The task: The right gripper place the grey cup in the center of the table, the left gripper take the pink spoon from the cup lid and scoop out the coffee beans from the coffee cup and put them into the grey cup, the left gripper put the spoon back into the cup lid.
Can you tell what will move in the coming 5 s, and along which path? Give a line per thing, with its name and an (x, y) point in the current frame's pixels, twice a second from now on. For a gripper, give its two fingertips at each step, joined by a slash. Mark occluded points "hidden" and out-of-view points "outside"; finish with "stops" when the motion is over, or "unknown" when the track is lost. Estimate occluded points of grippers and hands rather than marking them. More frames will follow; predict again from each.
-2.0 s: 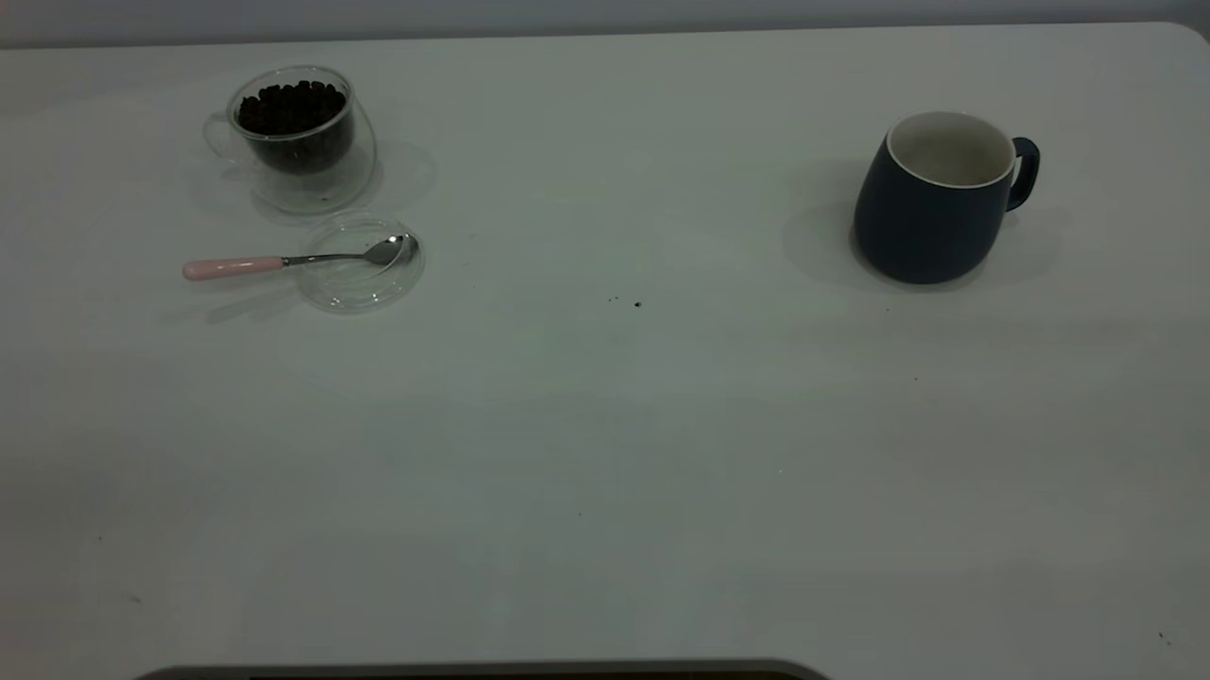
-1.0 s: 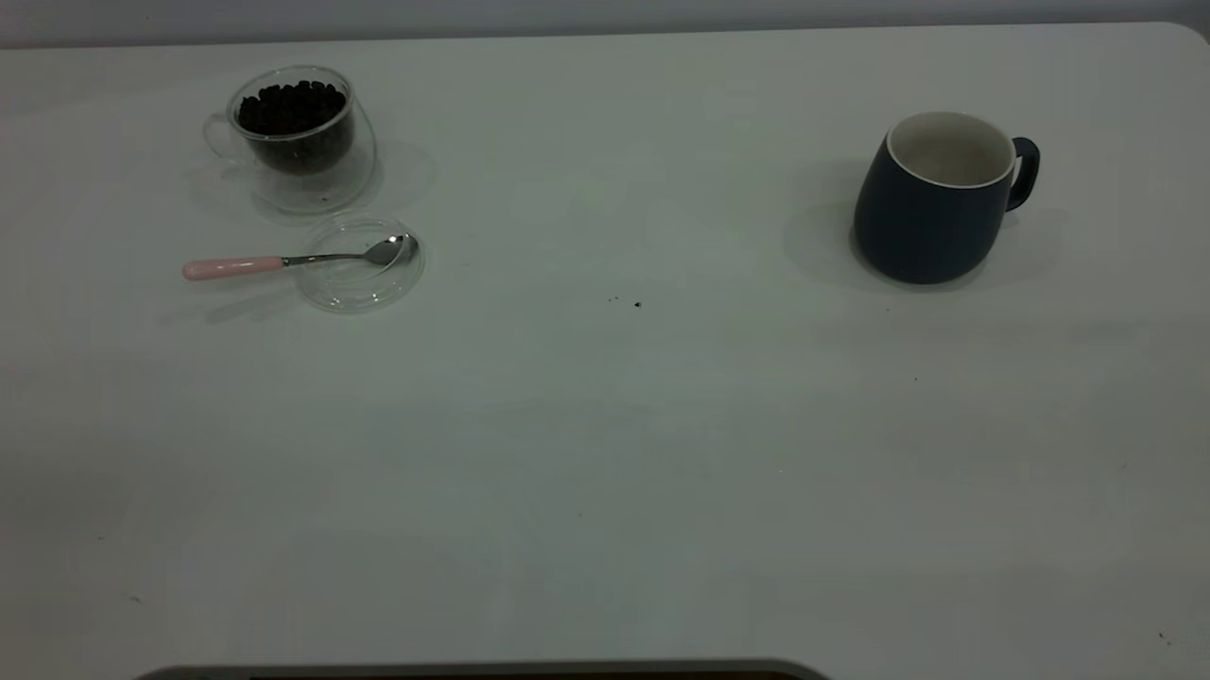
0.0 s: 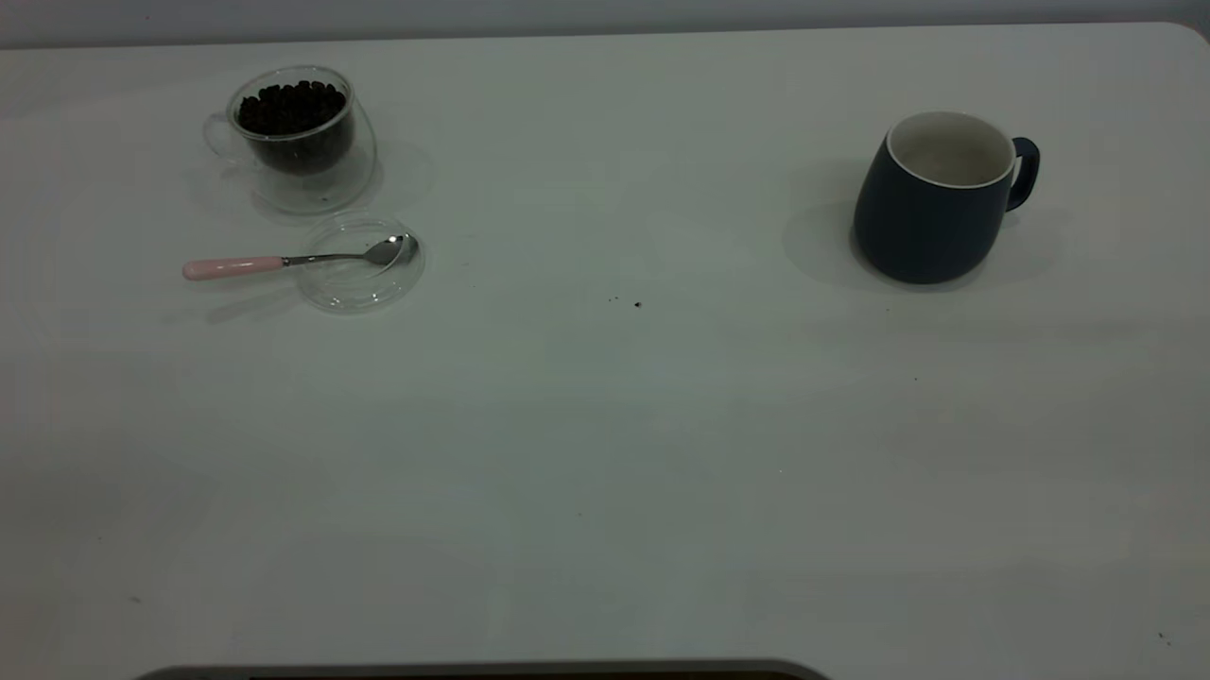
dark grey mug: (940, 196) (940, 196) (940, 196) (940, 196) (940, 196) (863, 200) (750, 204) (668, 207) stops
robot's right gripper: outside outside outside (1193, 161)/outside (1081, 205)/(1113, 141) (1012, 213)/(1034, 152) (836, 229)/(867, 171) (698, 201)/(750, 155) outside outside outside

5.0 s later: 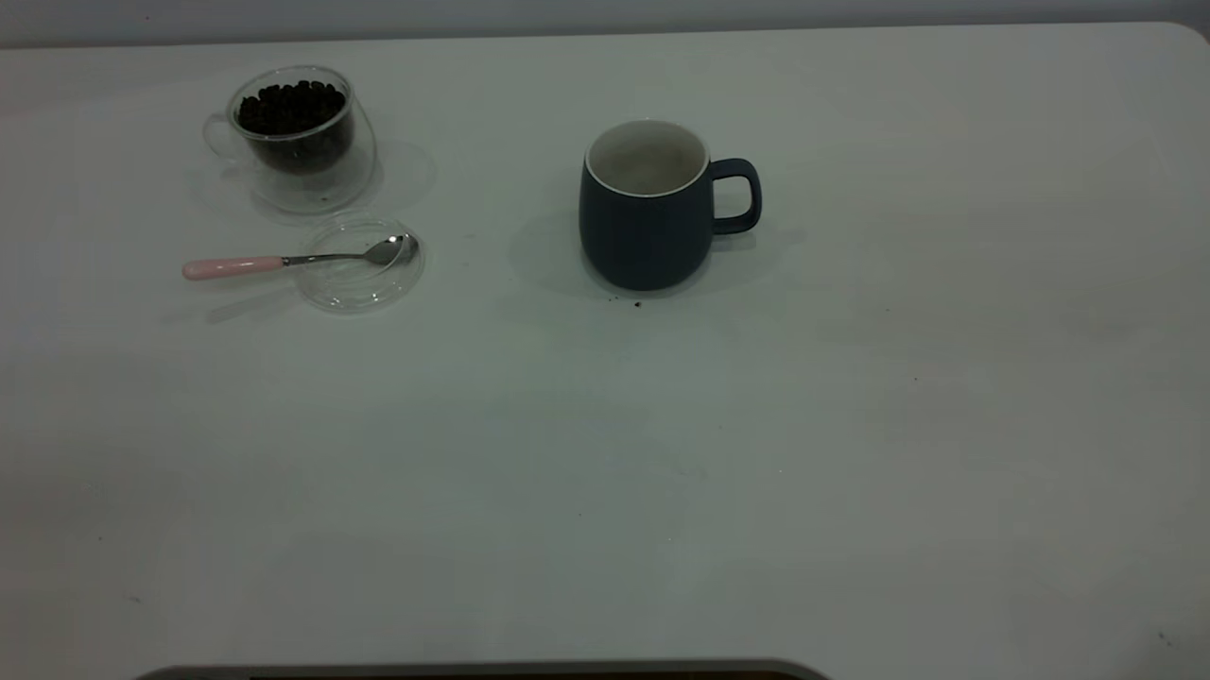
robot's left gripper: outside outside outside outside outside outside outside outside (42, 267)/(63, 209) (118, 315)/(133, 259) (179, 297)/(197, 246)

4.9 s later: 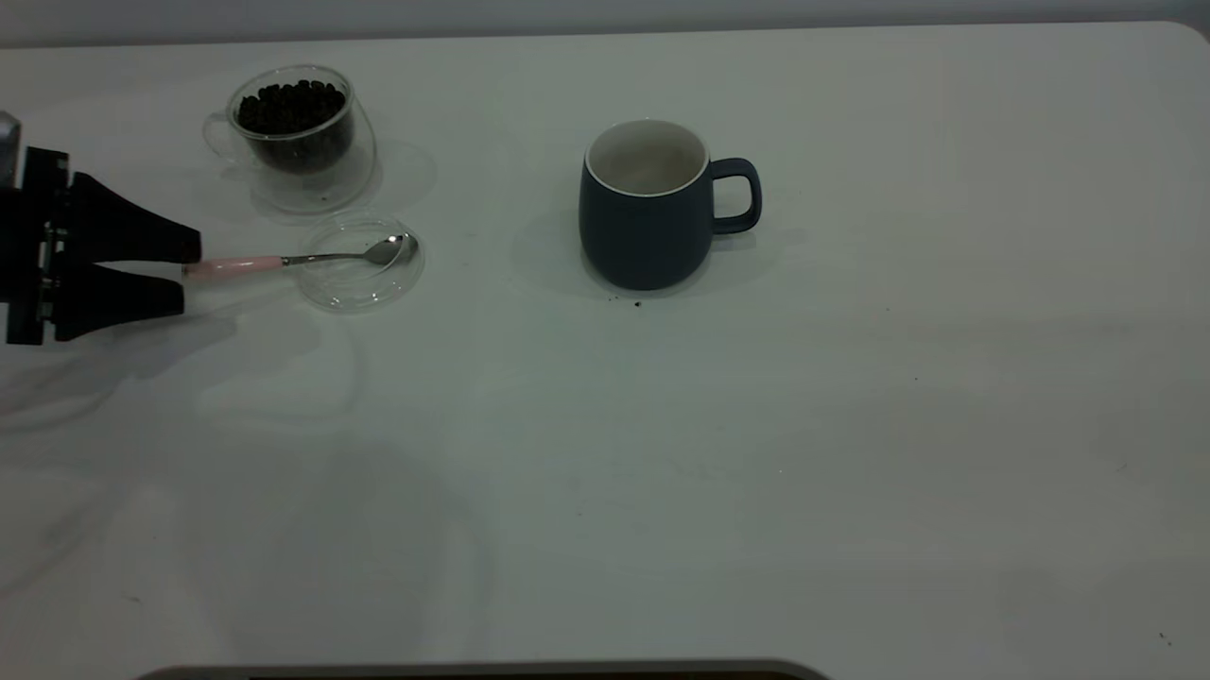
pink-handled spoon: (301, 259) (301, 259) (301, 259) (304, 254) (289, 233) (250, 193) (179, 80) (153, 51) (175, 57) (214, 76) (215, 88)
robot's left gripper: (171, 302)/(188, 251) (199, 316)/(214, 262) (208, 295)/(217, 248) (211, 280)/(215, 261) (199, 261)/(200, 249) (156, 241)/(156, 227) (32, 32)/(33, 19) (24, 19)/(26, 9) (58, 14)/(63, 11) (115, 48)/(120, 47) (128, 69)/(134, 64)

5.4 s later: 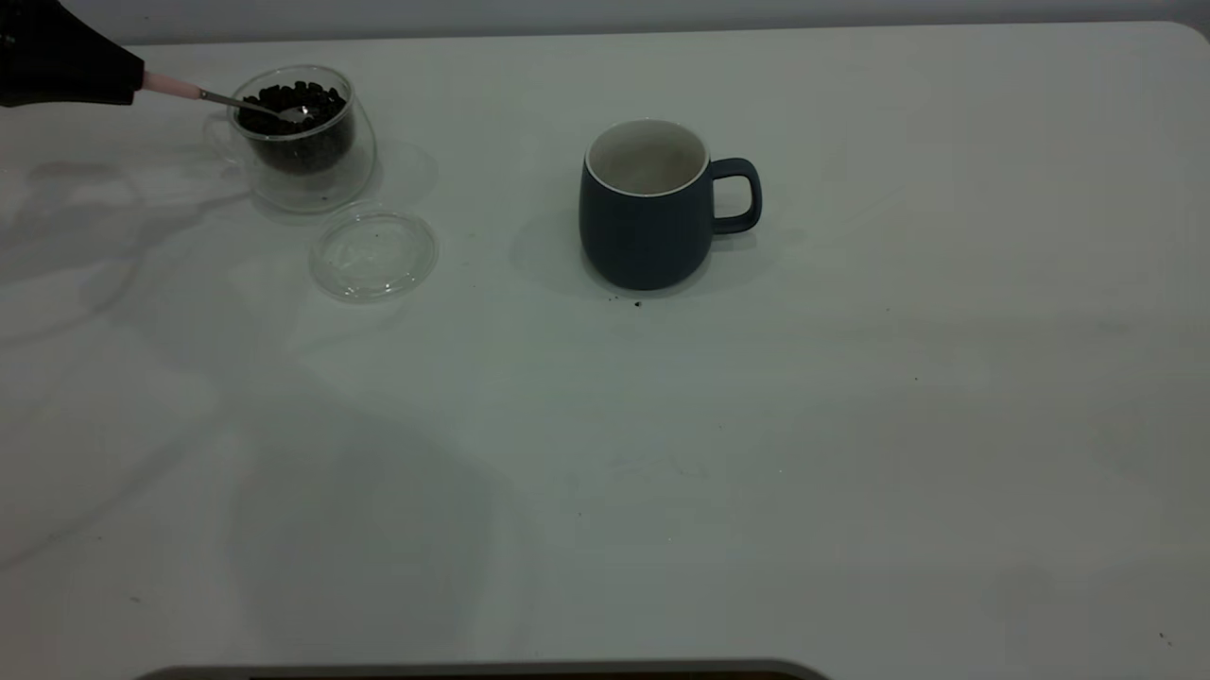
pink-handled spoon: (216, 98) (199, 93) (192, 75) (233, 72) (282, 72) (351, 67) (440, 59) (503, 68) (545, 79) (542, 81) (499, 79)
robot's left gripper: (122, 80)/(128, 70) (102, 74)/(107, 63) (79, 64)/(80, 51) (88, 65)/(88, 50) (137, 63)/(138, 49) (258, 65)/(261, 51) (343, 44)/(345, 29) (413, 55)/(416, 40) (452, 61)/(455, 49) stops

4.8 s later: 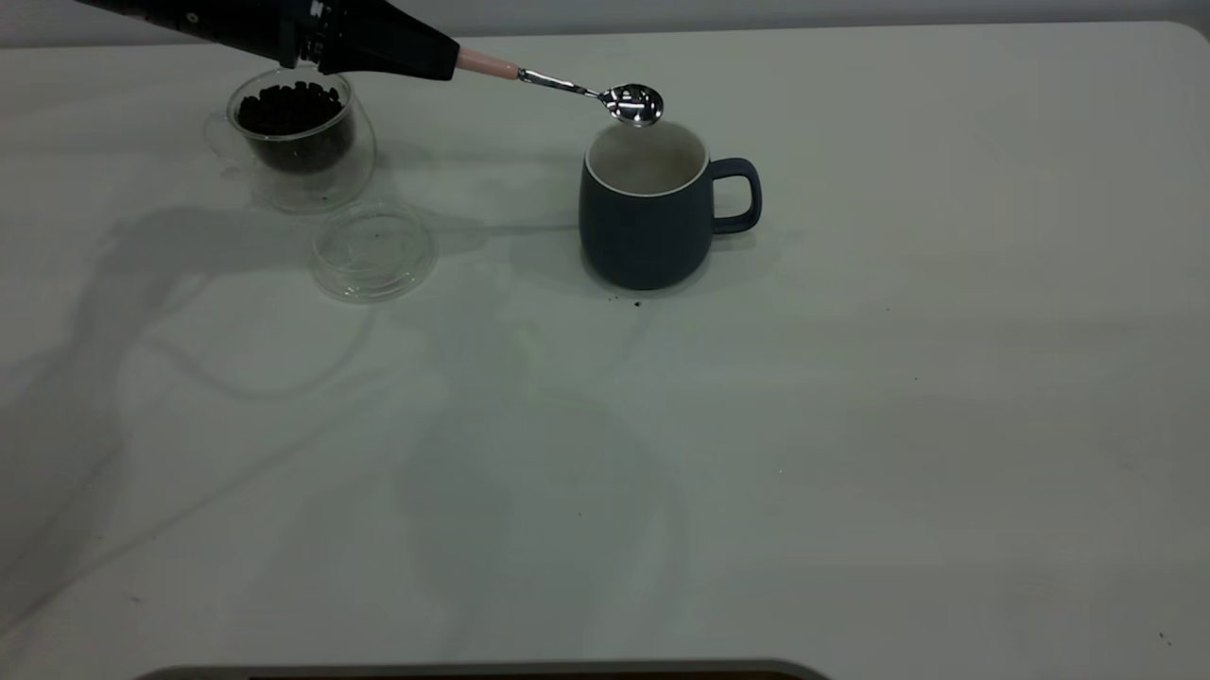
pink-handled spoon: (541, 79) (410, 77) (279, 75) (228, 113) (230, 178) (260, 207) (295, 229) (321, 246) stops
robot's left gripper: (451, 58)/(452, 58) (393, 26)/(394, 19) (198, 9)/outside (44, 144)/(44, 132) (123, 196)/(123, 185) (167, 207)/(170, 197) (196, 223)/(200, 213) (230, 254)/(234, 244) (223, 267)/(238, 235) (106, 190)/(142, 154) outside

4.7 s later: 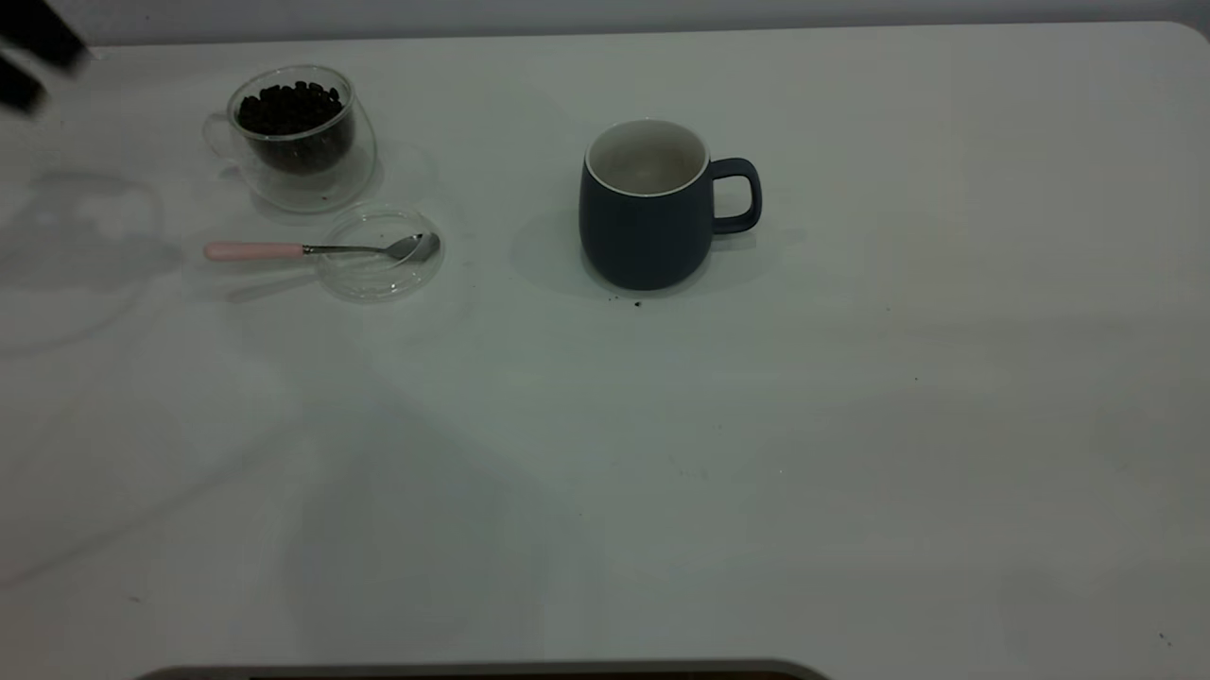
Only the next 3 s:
robot's left gripper: (21, 80)/(61, 37) outside outside outside outside outside outside

